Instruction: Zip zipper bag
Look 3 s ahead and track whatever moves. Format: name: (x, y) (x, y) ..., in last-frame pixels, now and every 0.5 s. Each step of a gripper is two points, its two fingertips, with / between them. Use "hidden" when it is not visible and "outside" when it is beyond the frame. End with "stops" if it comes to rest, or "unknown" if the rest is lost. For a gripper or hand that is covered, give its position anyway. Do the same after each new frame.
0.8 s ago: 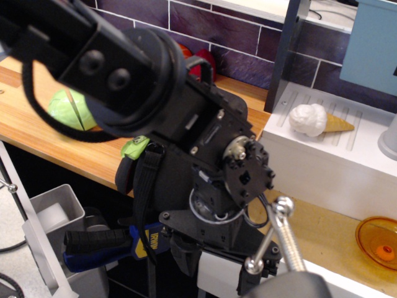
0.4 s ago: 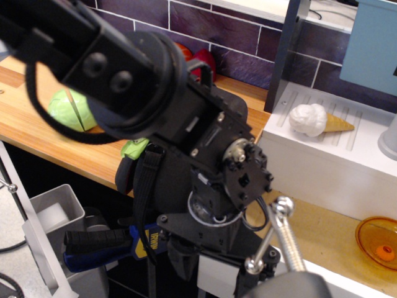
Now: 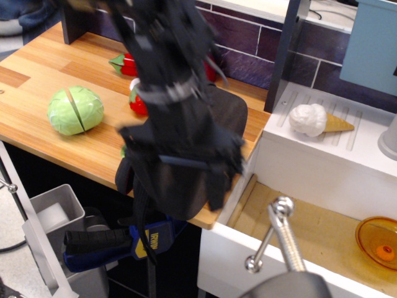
black robot gripper: (155, 193)/(216, 209) (119, 162)/(170, 180) (114, 153)/(161, 172) (120, 158)/(153, 171) (126, 163)/(145, 170) (118, 196)/(130, 201) (108, 236)/(121, 242)

